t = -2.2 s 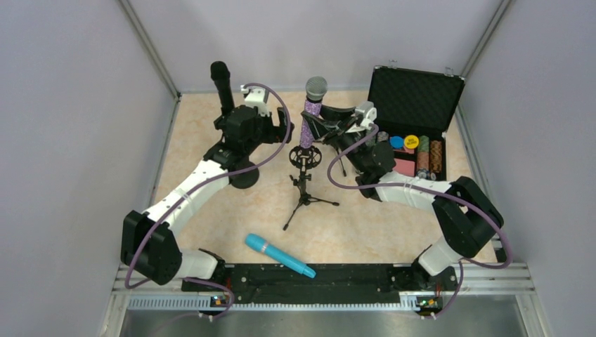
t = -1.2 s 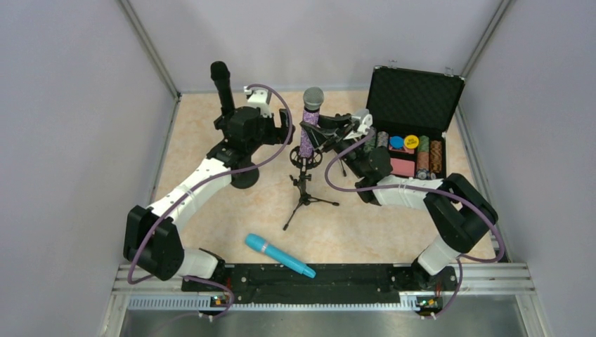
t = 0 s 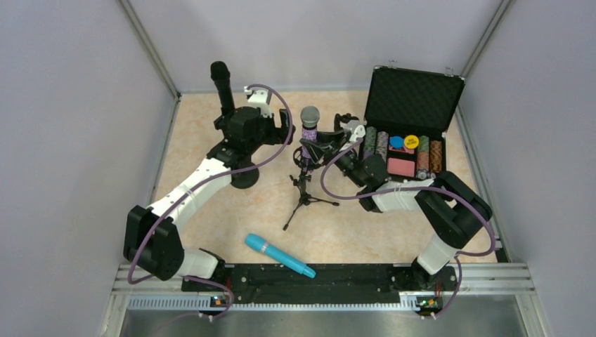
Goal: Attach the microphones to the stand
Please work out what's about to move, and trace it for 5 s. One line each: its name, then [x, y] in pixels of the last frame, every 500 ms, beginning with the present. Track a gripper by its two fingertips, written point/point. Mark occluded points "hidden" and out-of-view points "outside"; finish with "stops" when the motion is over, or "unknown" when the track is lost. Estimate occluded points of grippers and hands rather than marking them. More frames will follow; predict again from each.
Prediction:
purple glitter microphone: [309, 140] [310, 154] stops
robot's left gripper: [269, 126]/[294, 128] [269, 126]/[294, 128] [269, 126]/[294, 128] [265, 116]/[291, 120] [269, 93]/[295, 96] [285, 126]/[307, 136] [286, 140]/[306, 149] [282, 147]/[303, 155] [293, 166]/[319, 173] [292, 172]/[317, 178] [301, 176]/[311, 179]
robot's right gripper: [301, 138]/[309, 132] [298, 142]/[313, 128] [301, 147]/[319, 130] [315, 159]/[333, 143] [319, 124]/[337, 119] [325, 111]/[338, 116] [332, 120]/[344, 123] [339, 137]/[350, 135] [336, 160]/[355, 158] [336, 177]/[357, 174] [337, 178]/[357, 176]

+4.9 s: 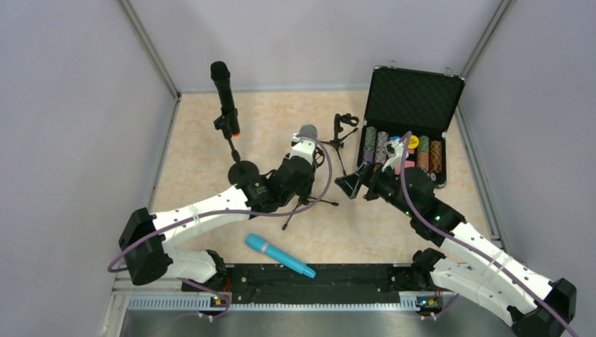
purple glitter microphone: [308, 152] [309, 150] [309, 134] [307, 113] [298, 98] [288, 83] [285, 77] [281, 75] stops
black tripod stand with ring mount: [305, 188] [305, 187] [303, 177] [301, 163] [295, 149] [289, 136] [288, 127] [284, 125] stops
robot's left gripper: [301, 176]/[311, 179] [299, 175]/[310, 179] [299, 158]/[311, 163] [295, 130]/[308, 134] [282, 112]/[295, 114] [279, 100]/[291, 102] [277, 88]/[289, 90] [275, 89]/[287, 91] [274, 93]/[285, 94] [268, 92]/[292, 94] [267, 93]/[295, 96]

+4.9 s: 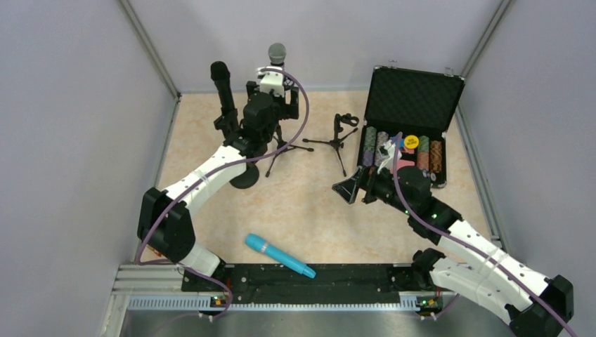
robot's left gripper: [267, 93]/[295, 96] [264, 88]/[293, 93] [277, 87]/[291, 91] [279, 86]/[294, 90] [276, 82]/[296, 90] [278, 109]/[300, 125] [283, 116]/[305, 136] [304, 132]/[323, 155] [307, 135]/[325, 158] stops
robot's right gripper: [334, 185]/[353, 181] [333, 186]/[352, 182] [331, 187]/[350, 183] [330, 187]/[349, 183] [330, 189]/[349, 183] [329, 189]/[352, 182] [323, 179]/[346, 169] [346, 150]/[370, 147] [345, 135]/[363, 140] [342, 119]/[360, 119] [333, 127]/[348, 123]

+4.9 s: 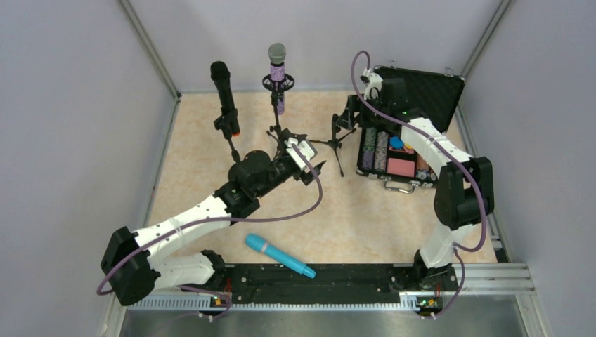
small black tripod stand with clip: [334, 142] [332, 143] [331, 144] [330, 145] [327, 138] [331, 140] [322, 182] [321, 195] [321, 200] stops
robot's left gripper: [307, 137]/[326, 160] [304, 137]/[323, 160] [300, 139]/[319, 161] [298, 132]/[319, 154] [285, 148]/[310, 158] [272, 159]/[297, 162] [264, 173]/[288, 171] [262, 195]/[284, 189] [260, 205]/[283, 198] [263, 214]/[285, 206] [263, 225]/[285, 217]
robot's right gripper: [336, 124]/[351, 121] [333, 128]/[344, 125] [336, 133]/[342, 131] [335, 129]/[341, 128] [334, 118]/[340, 117] [346, 112]/[352, 110] [328, 157]/[333, 154] [326, 174]/[331, 170] [326, 177]/[336, 167] [325, 176]/[337, 164] [328, 178]/[341, 172]

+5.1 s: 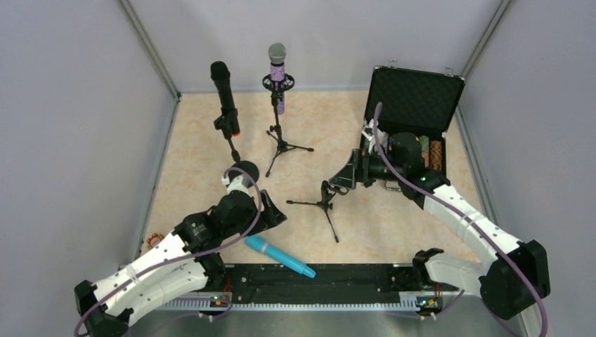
robot's left gripper: [263, 225]/[285, 217] [264, 225]/[286, 217] [265, 225]/[287, 216] [265, 225]/[287, 216] [265, 225]/[287, 216] [261, 230]/[285, 221] [256, 254]/[283, 245] [265, 257]/[285, 248] [269, 241]/[280, 239] [271, 235]/[293, 236] [272, 239]/[293, 237]
robot's right gripper: [329, 181]/[342, 177] [329, 194]/[335, 198] [327, 191]/[331, 195] [328, 190]/[328, 192] [327, 188]/[331, 192] [328, 185]/[339, 189] [335, 185]/[352, 186] [337, 185]/[355, 185] stops

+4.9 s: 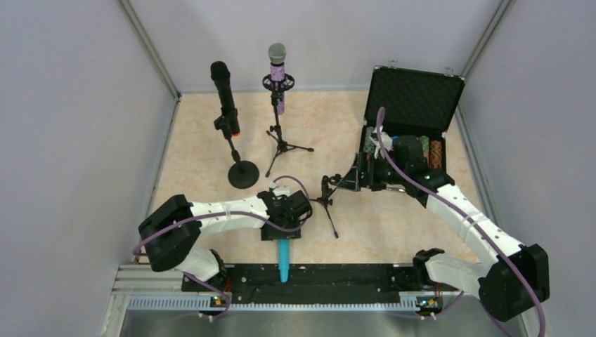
blue microphone: [284, 245] [284, 245] [284, 245] [284, 245] [283, 234] [280, 210] [284, 197] [309, 197] stops
robot's left gripper: [272, 238]/[293, 237] [270, 243]/[292, 241] [275, 254]/[296, 252] [280, 261]/[290, 261] [280, 252]/[290, 252] [282, 227]/[291, 226] [293, 212]/[299, 214] [324, 218]/[329, 223] stops
robot's right gripper: [338, 185]/[357, 184] [338, 185]/[356, 184] [338, 185]/[356, 184] [338, 185]/[356, 184] [338, 185]/[356, 184] [339, 173]/[356, 170] [337, 166]/[344, 157] [318, 185]/[318, 176] [310, 193]/[306, 186] [308, 190]/[305, 185] [305, 189]/[304, 186]

